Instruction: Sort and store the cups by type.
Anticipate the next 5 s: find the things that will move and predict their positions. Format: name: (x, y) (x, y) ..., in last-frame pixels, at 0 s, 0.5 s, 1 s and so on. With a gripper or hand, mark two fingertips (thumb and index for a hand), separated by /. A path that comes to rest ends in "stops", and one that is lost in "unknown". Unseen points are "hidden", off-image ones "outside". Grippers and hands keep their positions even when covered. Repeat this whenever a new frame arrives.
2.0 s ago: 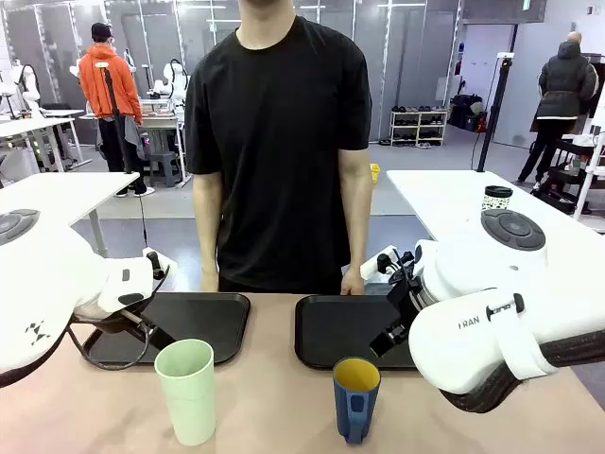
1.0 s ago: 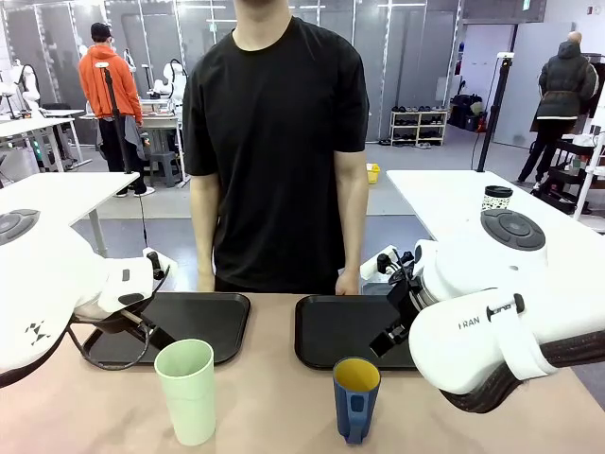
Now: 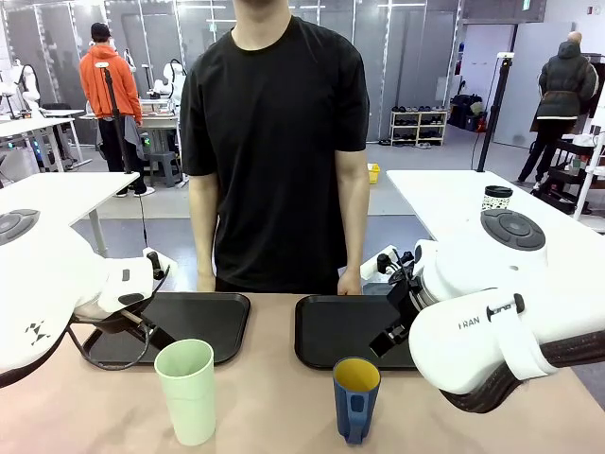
hand on the left: (213, 300)/(208, 310) (213, 300)/(208, 310) (213, 300)/(208, 310) (213, 300)/(208, 310) (213, 300)/(207, 310) (212, 300)/(207, 310) (211, 300)/(206, 310) (212, 290)/(205, 299) (217, 250)/(201, 263) (223, 242)/(196, 276) (226, 248)/(201, 281)
hand on the right: (339, 296)/(347, 305) (340, 296)/(347, 305) (340, 296)/(348, 305) (340, 296)/(348, 305) (339, 296)/(346, 305) (338, 296)/(346, 305) (337, 296)/(345, 305) (337, 296)/(344, 304) (337, 294)/(343, 302) (329, 288)/(335, 293) (329, 287)/(334, 293)
robot's left gripper: (171, 349)/(142, 329) (173, 338)/(143, 319) (172, 293)/(141, 272) (172, 287)/(141, 265) (130, 297)/(98, 280) (122, 296)/(89, 284) stops
robot's right gripper: (411, 326)/(379, 351) (414, 305)/(382, 330) (420, 237)/(382, 264) (422, 237)/(386, 267) (463, 259)/(426, 281) (469, 265)/(434, 283) stops

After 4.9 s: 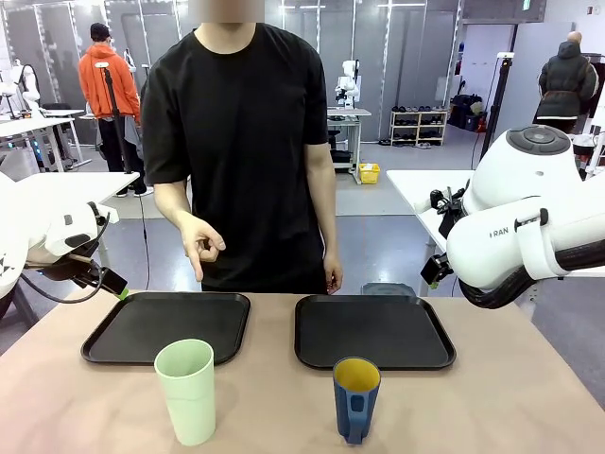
hand on the left: (224, 248)/(199, 281) (232, 249)/(205, 281) (233, 251)/(205, 283) (233, 253)/(204, 285) (233, 253)/(203, 285) (234, 253)/(206, 284) (235, 253)/(207, 283) (236, 253)/(207, 283) stops
hand on the right: (328, 286)/(332, 292) (335, 292)/(343, 296) (342, 294)/(350, 300) (348, 295)/(355, 303) stops
robot's left gripper: (124, 295)/(91, 284) (124, 295)/(91, 284) (122, 296)/(91, 282) (86, 294)/(82, 260) (87, 307)/(111, 270) (77, 307)/(102, 271) (66, 320)/(95, 283) outside/(42, 328) outside/(12, 344) outside/(26, 357) (11, 407)/(36, 360)

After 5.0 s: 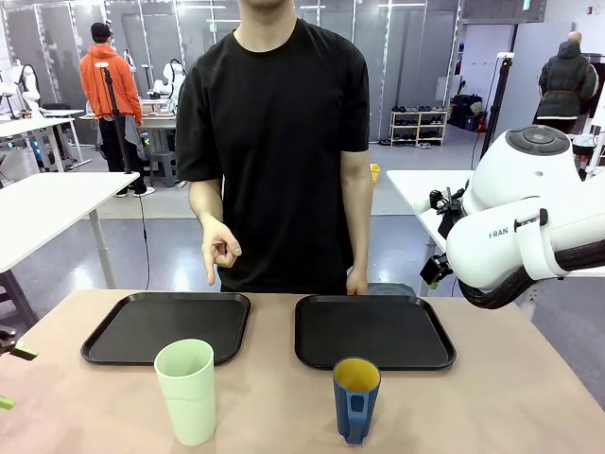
robot's left gripper: (11, 407)/(36, 360) (15, 407)/(38, 361) (16, 410)/(41, 363) (19, 410)/(51, 363) (35, 403)/(62, 359) (42, 392)/(66, 352) (40, 393)/(66, 352) (50, 392)/(76, 352) (81, 400)/(109, 358) (108, 407)/(136, 366) (135, 411)/(161, 372)

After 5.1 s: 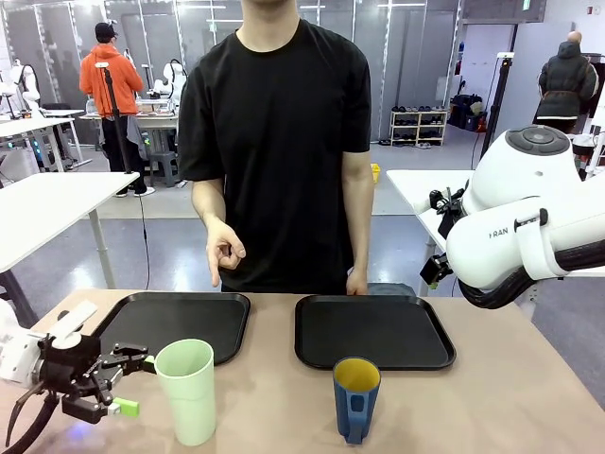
light green cup: (187, 390) (187, 390) (187, 390) (190, 392) (193, 392) (194, 395) (195, 398) (197, 398) (198, 397) (181, 375) (147, 353)
hand on the left: (244, 255)/(216, 287) (247, 256)/(217, 287) (248, 256)/(219, 288) (249, 256)/(220, 288) (250, 256)/(222, 288) (247, 256)/(220, 287) (245, 255)/(218, 287) (244, 253)/(223, 280) (243, 249)/(231, 271) (224, 274)/(219, 286) (220, 292)/(215, 302)
robot's left gripper: (139, 410)/(165, 371) (149, 415)/(175, 377) (153, 418)/(180, 380) (161, 419)/(188, 381) (172, 416)/(198, 379) (180, 420)/(208, 383) (188, 422)/(217, 385) (195, 428)/(224, 391) (209, 417)/(225, 396) (175, 389)/(199, 356) (140, 363)/(161, 332)

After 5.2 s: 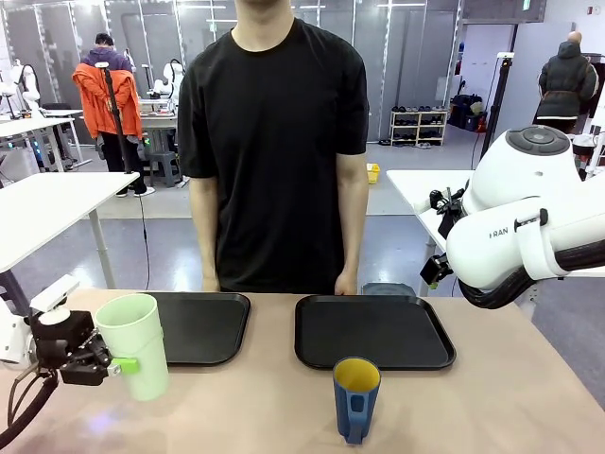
light green cup: (134, 344) (134, 343) (134, 343) (135, 343) (137, 344) (139, 344) (157, 338) (218, 320) (244, 319) (261, 314) (278, 308)
hand on the right: (337, 295)/(344, 304) (334, 295)/(341, 303) (330, 258)/(340, 263) (328, 125)/(342, 118) (318, 172)/(334, 181) (308, 219)/(325, 243) (305, 248)/(322, 282) stops
robot's left gripper: (140, 366)/(161, 335) (140, 364)/(161, 333) (140, 364)/(161, 333) (140, 364)/(161, 333) (140, 364)/(161, 333) (140, 364)/(161, 333) (161, 360)/(182, 329) (232, 335)/(246, 307) (256, 336)/(268, 310) (261, 336)/(272, 310) (292, 324)/(296, 300)

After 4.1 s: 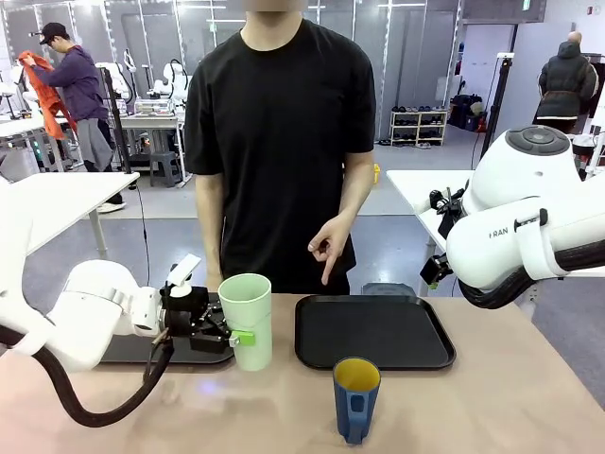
light green cup: (247, 320) (264, 313) (281, 306) (299, 300) (310, 299) (316, 300) (320, 301) (325, 302) (328, 302) stops
robot's left gripper: (255, 337)/(267, 310) (266, 334)/(276, 308) (297, 322)/(299, 299) (313, 309)/(307, 290) (326, 307)/(317, 289) (330, 299)/(318, 283) (337, 301)/(325, 286) (341, 306)/(328, 291) (347, 311)/(333, 296) (345, 305)/(330, 289) (346, 305)/(329, 288)

